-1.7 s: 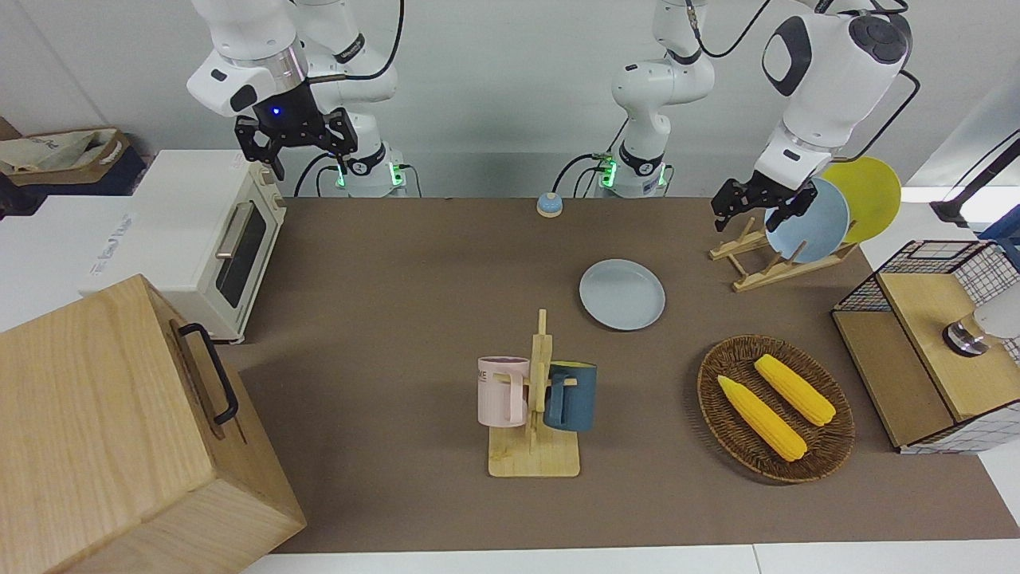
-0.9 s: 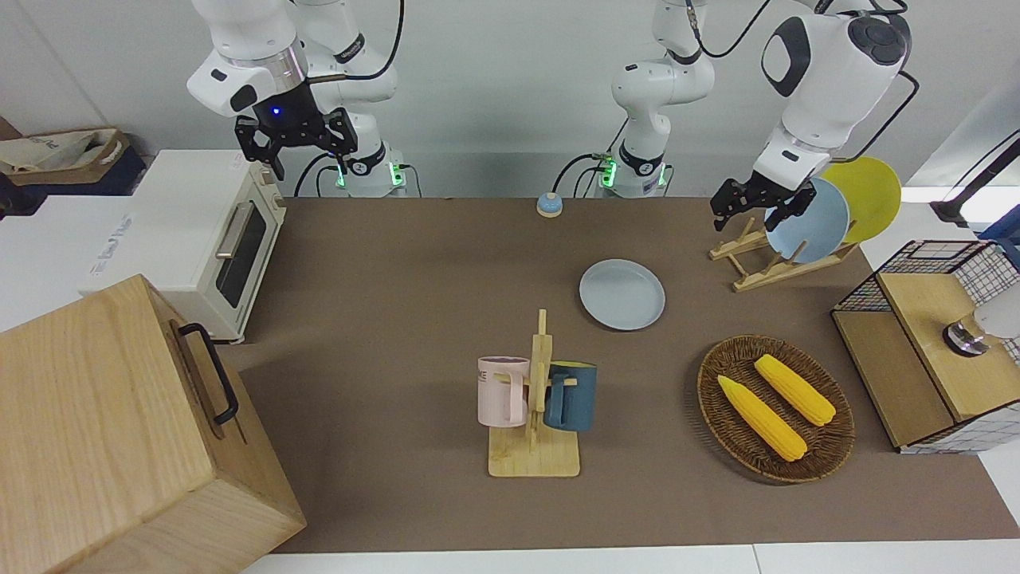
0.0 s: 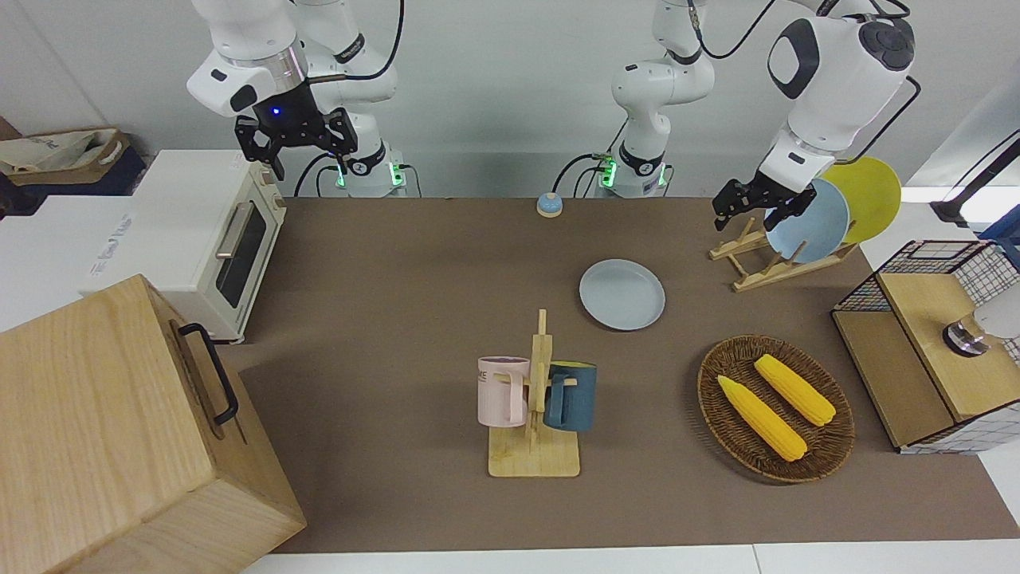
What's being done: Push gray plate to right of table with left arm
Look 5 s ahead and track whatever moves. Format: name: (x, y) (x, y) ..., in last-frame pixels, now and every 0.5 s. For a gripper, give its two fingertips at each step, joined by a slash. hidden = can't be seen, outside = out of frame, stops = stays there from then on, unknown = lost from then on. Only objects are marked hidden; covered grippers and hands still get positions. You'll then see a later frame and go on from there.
right gripper: (719, 230)/(768, 230) (714, 237)/(762, 236) (710, 245)/(756, 243) (699, 254)/(744, 251) (686, 265)/(728, 261) (675, 274)/(715, 269) (667, 279)/(707, 273) (657, 284)/(697, 278) (645, 288)/(683, 282) (642, 289)/(670, 284) (641, 289)/(658, 285)

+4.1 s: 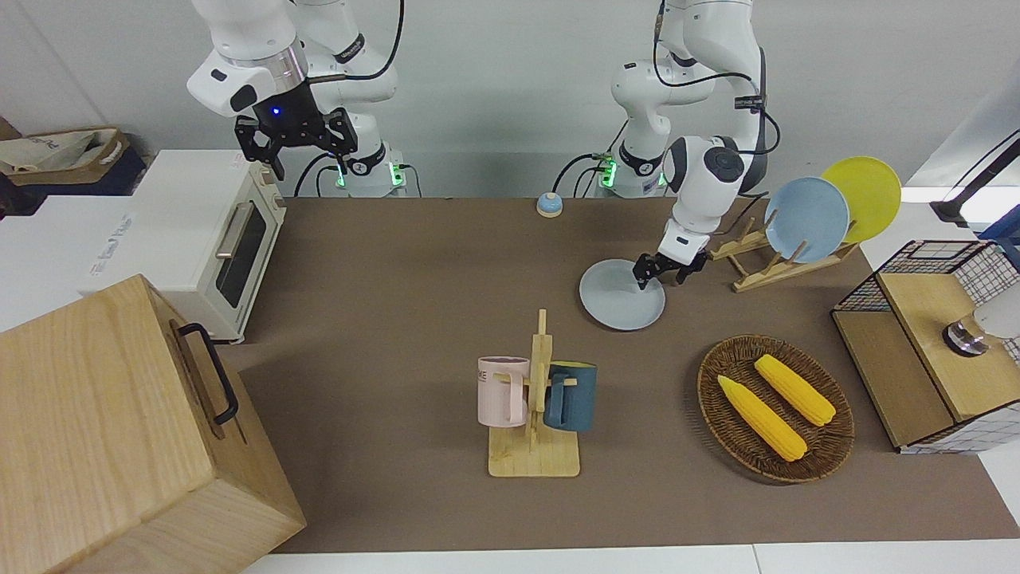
gray plate: (622, 295) (617, 295) (612, 295) (600, 294) (558, 292) (521, 296) (483, 303) (452, 307) (432, 305) (414, 305) (398, 305)
right gripper: (642, 289)/(679, 284) (642, 289)/(667, 284) (641, 289)/(655, 285) (631, 288)/(637, 285) (589, 285)/(595, 282) (552, 287)/(559, 283) (515, 292)/(522, 287) (486, 294)/(492, 290) (465, 293)/(472, 288) (447, 292)/(453, 287) (433, 293)/(439, 289)

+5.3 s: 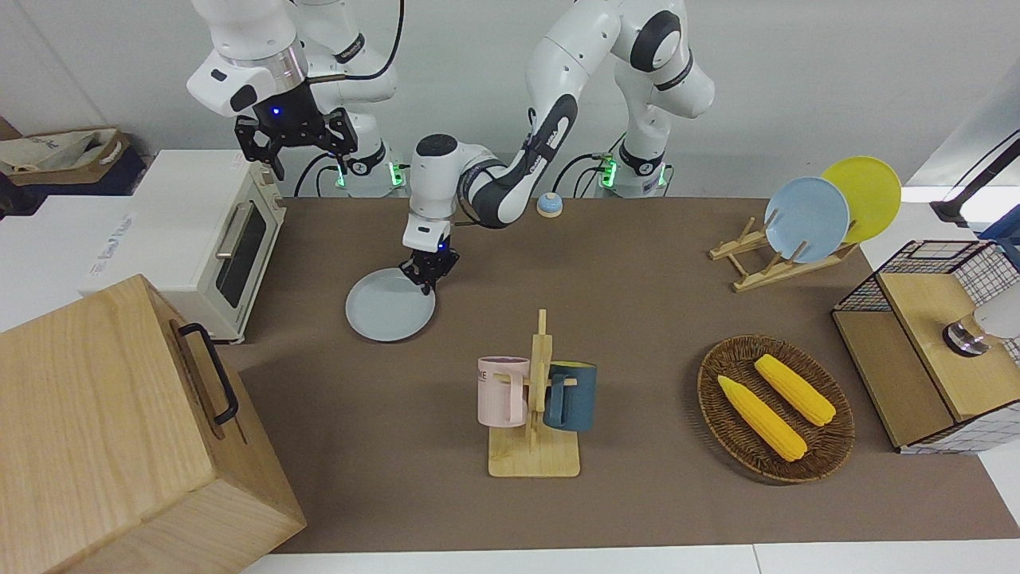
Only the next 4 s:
right gripper: (426, 295)/(432, 290) (432, 297)/(455, 286) (438, 300)/(478, 282) (478, 284)/(521, 267) (518, 268)/(563, 251) (613, 242)/(662, 224) (714, 217)/(767, 212) (743, 214)/(795, 211) (743, 214)/(794, 214)

